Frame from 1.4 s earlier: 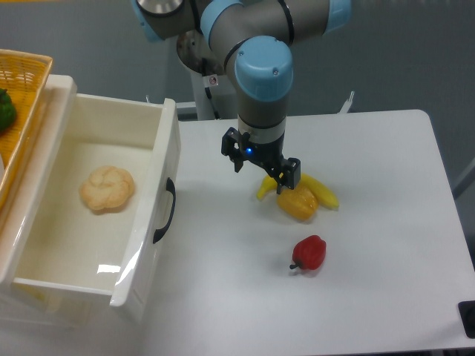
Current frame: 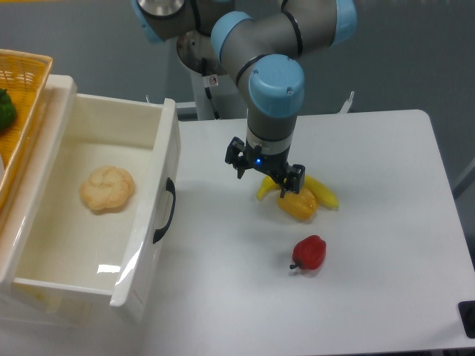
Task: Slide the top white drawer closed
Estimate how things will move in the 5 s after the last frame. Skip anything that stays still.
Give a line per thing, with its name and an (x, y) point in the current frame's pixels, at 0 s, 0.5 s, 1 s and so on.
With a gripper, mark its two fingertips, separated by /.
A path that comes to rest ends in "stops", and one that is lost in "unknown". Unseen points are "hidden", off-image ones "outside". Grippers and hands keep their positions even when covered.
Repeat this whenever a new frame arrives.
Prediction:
white drawer with black handle: (102, 202) (102, 202) (102, 202) (102, 202) (102, 202) (102, 202) (101, 202) (96, 201) (86, 200) (75, 198) (63, 197)
round bread roll: (107, 188) (107, 188) (107, 188) (107, 188) (107, 188) (107, 188) (106, 188) (101, 188) (91, 187) (79, 185) (66, 183)
gripper: (282, 192)/(243, 174) (279, 201)/(238, 192) (269, 214)/(228, 208) (252, 222)/(211, 217) (243, 225)/(202, 219) (235, 228)/(194, 221) (233, 229)/(192, 221) (223, 230)/(182, 221) (215, 230)/(173, 220) (201, 230)/(160, 218) (189, 228)/(147, 215)

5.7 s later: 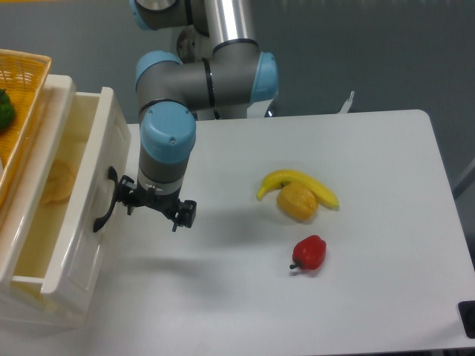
white drawer with black handle: (50, 196) (39, 194) (31, 194) stops
round bread roll: (51, 182) (39, 180) hidden hidden hidden hidden hidden hidden hidden hidden hidden
gripper: (174, 227)/(133, 212) (162, 226)/(121, 209) (152, 225)/(112, 207) (151, 225)/(111, 207) (150, 226)/(110, 208) (148, 226)/(108, 207) (145, 225)/(104, 207) (145, 225)/(104, 207) (149, 226)/(108, 209) (170, 227)/(128, 212) (227, 222)/(186, 206)

